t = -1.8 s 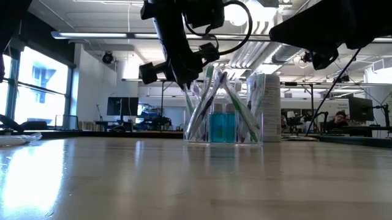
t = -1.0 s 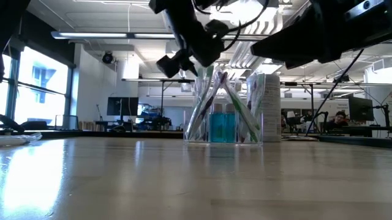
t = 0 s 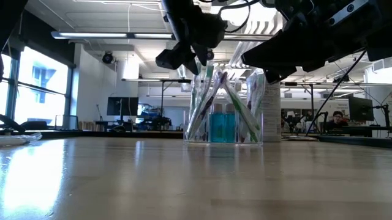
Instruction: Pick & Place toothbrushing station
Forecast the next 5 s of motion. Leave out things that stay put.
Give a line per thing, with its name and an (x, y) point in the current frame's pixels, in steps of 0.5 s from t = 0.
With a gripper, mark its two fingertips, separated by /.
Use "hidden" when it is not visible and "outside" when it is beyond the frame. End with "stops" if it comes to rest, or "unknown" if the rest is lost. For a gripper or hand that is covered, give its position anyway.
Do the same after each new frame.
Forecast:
wrapped blue toothbrush: (7, 142) (7, 142) (7, 142) (7, 142) (7, 142) (7, 142) (7, 142) (7, 142) (7, 142) (7, 142) (16, 143)
robot's left gripper: (203, 65)/(197, 73) (204, 77)/(199, 84) (218, 49)/(214, 58) (191, 8)/(186, 18) (87, 46)/(75, 41) outside outside outside outside outside outside
robot's right gripper: (244, 59)/(244, 59) (245, 60)/(245, 60) (246, 64)/(246, 64) (246, 64)/(246, 65) (238, 64)/(238, 64) (234, 68)/(234, 68) (230, 73)/(230, 73) stops

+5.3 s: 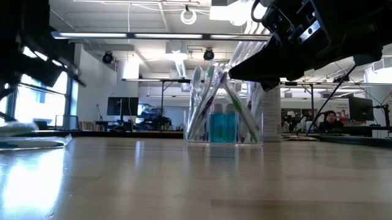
wrapped green toothbrush: (9, 130) (80, 84) (151, 38) (197, 10) (203, 9) (209, 4) (209, 6) (206, 64) (233, 65) (249, 68) (254, 77)
robot's left gripper: outside (97, 37)/(97, 36) outside (207, 2)/(204, 6) outside (222, 2)/(219, 6) outside/(224, 0) outside/(221, 5) outside (139, 27)/(130, 32) (117, 57)/(103, 62)
robot's right gripper: (230, 74)/(230, 74) (231, 74)/(231, 74) (243, 24)/(243, 24) (230, 32)/(226, 41) (220, 1)/(212, 26) outside/(207, 16) (209, 11)/(209, 12) (208, 25)/(208, 25) (229, 32)/(229, 32) (253, 30)/(253, 30) (253, 52)/(253, 52)

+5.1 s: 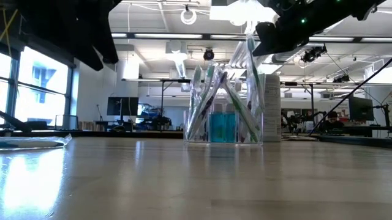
wrapped green toothbrush: (255, 79) (251, 78) (252, 96) (253, 102) stops
wrapped blue toothbrush: (24, 144) (24, 144) (24, 144) (24, 144) (24, 144) (24, 144) (24, 144) (23, 144) (38, 120) (78, 58) (116, 69)
robot's left gripper: (116, 62)/(103, 67) (117, 63)/(104, 69) (118, 63)/(105, 68) (115, 65)/(102, 70) (86, 63)/(72, 64) outside outside outside outside (56, 71)/(55, 71) (154, 37)/(154, 38)
robot's right gripper: (253, 54)/(253, 54) (250, 50)/(250, 50) (252, 82)/(252, 82) (249, 86)/(250, 86) (249, 70)/(256, 71) (253, 53)/(258, 56) (254, 50)/(260, 55) (254, 49)/(257, 55) stops

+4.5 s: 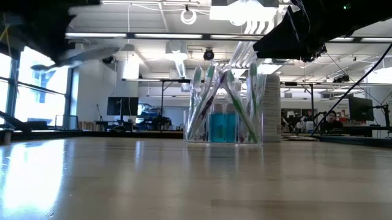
wrapped light green toothbrush: (194, 103) (194, 103) (194, 103) (194, 103) (194, 103) (194, 103) (195, 103) (197, 103) (202, 103) (207, 103) (211, 103)
wrapped green toothbrush: (254, 100) (254, 100) (254, 100) (254, 100) (254, 100) (254, 100) (255, 100) (258, 101) (265, 100) (270, 100) (275, 100)
wrapped blue toothbrush: (78, 58) (116, 69) (153, 79) (190, 90) (191, 93) (187, 101) (191, 105) (195, 108) (200, 111) (205, 111) (209, 110)
clear plastic toothbrush holder: (223, 127) (223, 127) (223, 127) (223, 127) (223, 127) (223, 127) (224, 127) (227, 127) (233, 127) (238, 127) (243, 127)
robot's left gripper: (56, 71)/(55, 71) (154, 37)/(154, 38) (159, 53)/(159, 53) (174, 70)/(174, 70) (177, 75)/(177, 75) (173, 80)/(173, 80) (182, 84)/(182, 85) (189, 88)/(188, 89) (191, 94)/(190, 94) (196, 93)/(195, 94) (200, 92)/(200, 92)
robot's right gripper: (254, 49)/(257, 55) (254, 48)/(256, 56) (256, 51)/(257, 59) (256, 53)/(258, 60) (256, 53)/(258, 61) (256, 53)/(258, 61) (258, 57)/(259, 64) (259, 60)/(260, 66) (259, 61)/(261, 66) stops

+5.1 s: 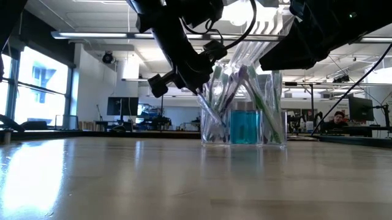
wrapped blue toothbrush: (209, 109) (209, 105) (209, 102) stops
robot's left gripper: (201, 92)/(199, 93) (223, 64)/(214, 74) (225, 62)/(217, 74) (224, 25)/(219, 38) (173, 8)/(172, 18) (103, 18)/(103, 18) (88, 20)/(88, 19) (86, 26)/(86, 26) (85, 51)/(85, 51) (82, 61)/(82, 61) (80, 62)/(80, 62)
robot's right gripper: (260, 63)/(262, 68) (260, 67)/(262, 71) (260, 67)/(262, 72) (267, 51)/(266, 56) (309, 5)/(302, 12) (332, 26)/(332, 26) outside (332, 27)/(331, 27) (329, 32)/(328, 32) (329, 52)/(329, 52) (329, 58)/(329, 58)

